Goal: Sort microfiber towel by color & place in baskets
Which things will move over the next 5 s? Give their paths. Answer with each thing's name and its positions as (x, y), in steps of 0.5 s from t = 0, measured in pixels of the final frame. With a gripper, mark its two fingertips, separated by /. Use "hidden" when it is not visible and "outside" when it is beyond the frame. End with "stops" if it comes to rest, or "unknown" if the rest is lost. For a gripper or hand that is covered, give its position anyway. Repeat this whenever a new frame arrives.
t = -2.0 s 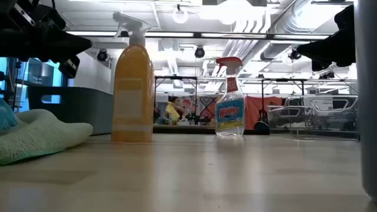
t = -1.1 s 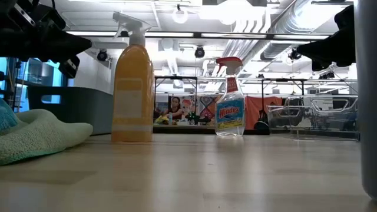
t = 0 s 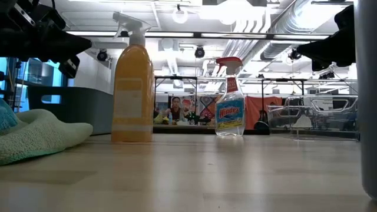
robot's left gripper: (92, 45)/(92, 45) (92, 33)/(92, 33) outside outside outside outside outside outside outside outside outside

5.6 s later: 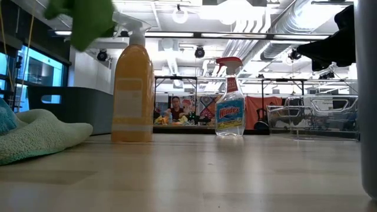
green microfiber towel: (87, 15) (90, 37) (94, 59) (94, 69) (94, 71) (82, 90) (71, 105) (67, 110) stops
robot's left gripper: outside (99, 20)/(99, 20) (95, 26)/(95, 26) (92, 29)/(92, 29) (94, 31)/(94, 31) (76, 69)/(76, 69) (73, 83)/(73, 83) (69, 96)/(69, 97) (75, 88)/(72, 89) (111, 49)/(114, 40) outside

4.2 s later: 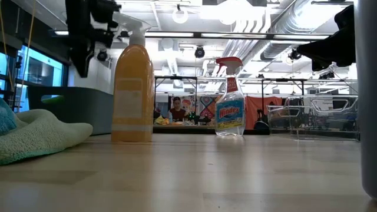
robot's left gripper: (85, 75)/(84, 75) (120, 17)/(120, 2) outside outside outside outside outside outside stops
robot's right gripper: (297, 51)/(297, 51) (297, 51)/(297, 51) (297, 51)/(297, 51) (294, 52)/(294, 52) (293, 52)/(293, 52) outside outside outside outside outside outside

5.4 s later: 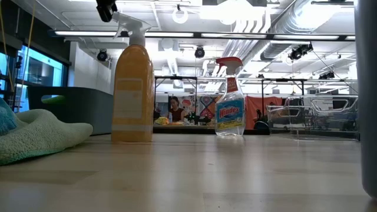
teal microfiber towel: hidden (253, 15) (207, 9) (199, 6) (173, 5) (120, 7) (156, 6) (183, 7) (190, 9) (224, 13) (299, 62)
robot's right gripper: outside outside outside outside outside outside outside outside outside outside (289, 41)/(289, 41)

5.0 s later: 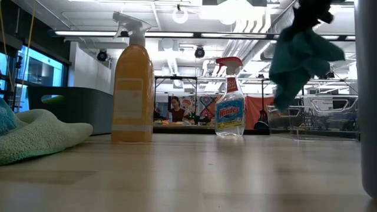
teal microfiber towel: (299, 62) (310, 84) (312, 97) (315, 110) (317, 124) stops
robot's right gripper: (289, 41)/(289, 41) (292, 69)/(292, 69) (298, 105)/(298, 105) (306, 112)/(305, 111) (293, 84)/(295, 86) (252, 23)/(252, 46) outside outside outside outside outside

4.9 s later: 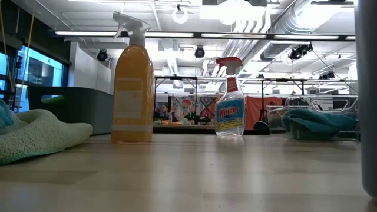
blue microfiber towel: (4, 115) (50, 2) (98, 28) (146, 51) (163, 53) (167, 51) (184, 50) (213, 48) (243, 45) (258, 56) (285, 58)
robot's right gripper: outside outside outside outside outside outside outside outside outside (264, 8)/(264, 8) (283, 18)/(283, 18)

